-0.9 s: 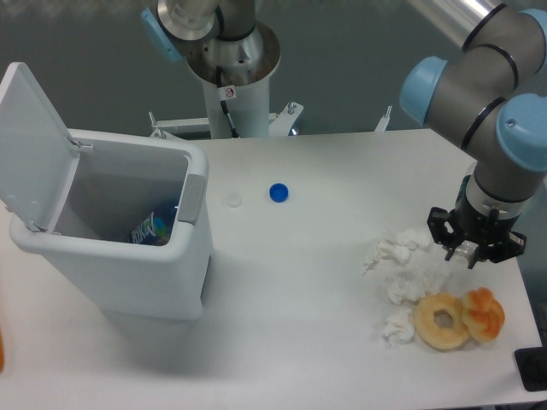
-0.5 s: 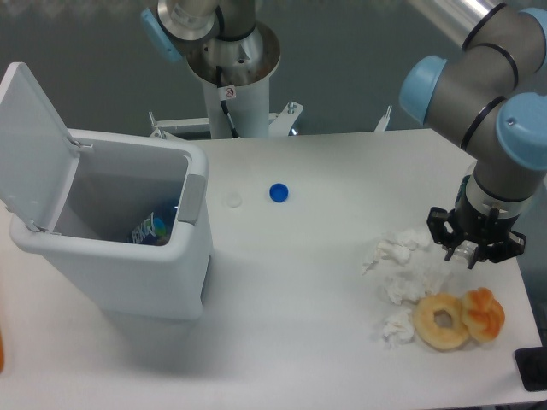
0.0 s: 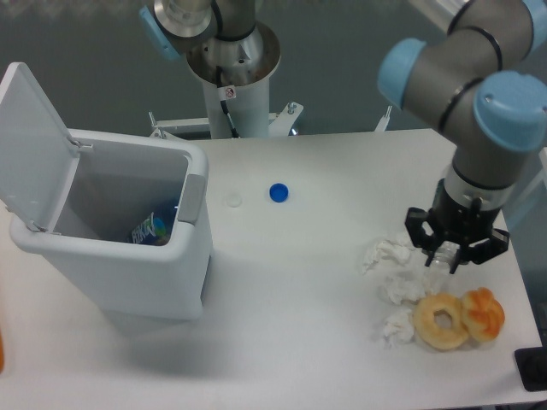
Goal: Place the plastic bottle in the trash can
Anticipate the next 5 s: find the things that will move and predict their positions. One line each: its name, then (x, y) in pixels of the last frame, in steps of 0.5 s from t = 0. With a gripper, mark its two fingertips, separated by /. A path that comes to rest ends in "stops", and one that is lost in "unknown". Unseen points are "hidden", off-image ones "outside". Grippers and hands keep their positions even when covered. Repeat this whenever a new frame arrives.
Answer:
clear plastic bottle: (452, 209) (375, 214) (276, 205) (181, 188) (144, 184) (132, 191) (118, 222) (110, 223) stops
gripper: (438, 268)/(438, 268) (367, 272)/(367, 272) (259, 259)/(259, 259) (158, 241)/(158, 241) (118, 238)/(118, 238) (118, 250)/(73, 238) (124, 241)/(42, 219) (255, 251)/(182, 246) (362, 238)/(299, 230) (415, 222)/(362, 203) (459, 222)/(412, 196)

